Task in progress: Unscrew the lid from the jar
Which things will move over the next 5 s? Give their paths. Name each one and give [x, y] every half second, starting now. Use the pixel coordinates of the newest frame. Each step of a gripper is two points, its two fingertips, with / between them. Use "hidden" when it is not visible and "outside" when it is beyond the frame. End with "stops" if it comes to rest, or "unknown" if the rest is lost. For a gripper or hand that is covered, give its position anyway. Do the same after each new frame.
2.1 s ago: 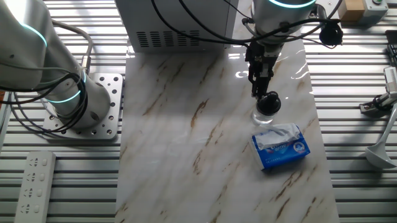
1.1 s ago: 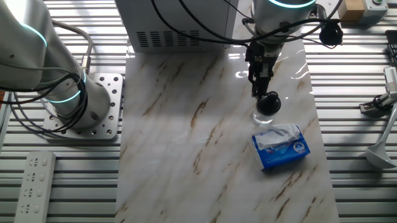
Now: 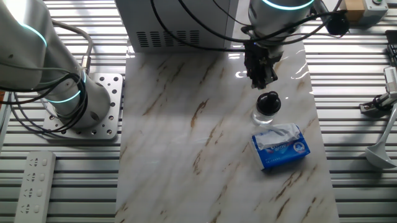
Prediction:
gripper: [250, 74]/[256, 87] [253, 81]/[253, 81] [253, 81]/[253, 81] [261, 79]/[261, 79] [270, 78]/[270, 78] [277, 82]/[277, 82] [278, 87]/[278, 87] [278, 89]/[278, 89] [278, 89]/[278, 89] [276, 87]/[280, 93] [274, 83]/[283, 99]

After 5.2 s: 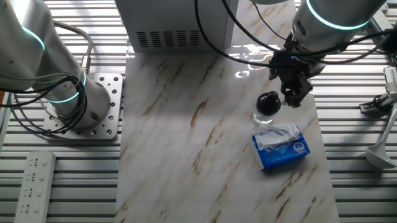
gripper: [273, 81]/[284, 101] [271, 78]/[287, 109] [269, 81]/[285, 112] [268, 85]/[284, 115] [266, 86]/[283, 116] [267, 91]/[280, 114] [267, 91]/[280, 114] [267, 91]/[280, 115] [267, 91]/[280, 115] [268, 94]/[278, 112] [268, 94]/[278, 112]

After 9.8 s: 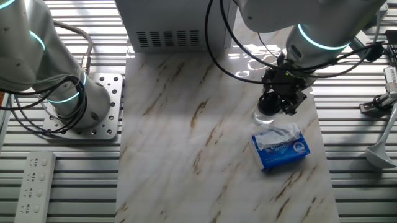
gripper: [267, 94]/[280, 111] [267, 94]/[280, 111] [266, 94]/[281, 110] [266, 95]/[281, 109] [265, 96]/[282, 108] [264, 96]/[283, 107] [263, 98]/[284, 105] [263, 100]/[284, 104] [263, 101]/[284, 102] [263, 101]/[284, 102] [260, 100]/[287, 101]

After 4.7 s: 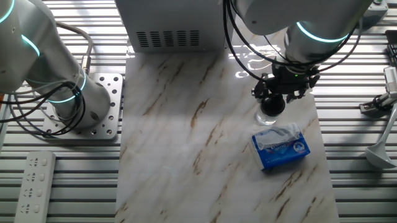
gripper: [262, 101]/[284, 102] [258, 99]/[290, 100] [259, 94]/[293, 100] [265, 93]/[292, 102] [266, 91]/[292, 104] [266, 87]/[294, 109] [270, 89]/[288, 111] [272, 89]/[286, 113] [274, 88]/[285, 114] stops

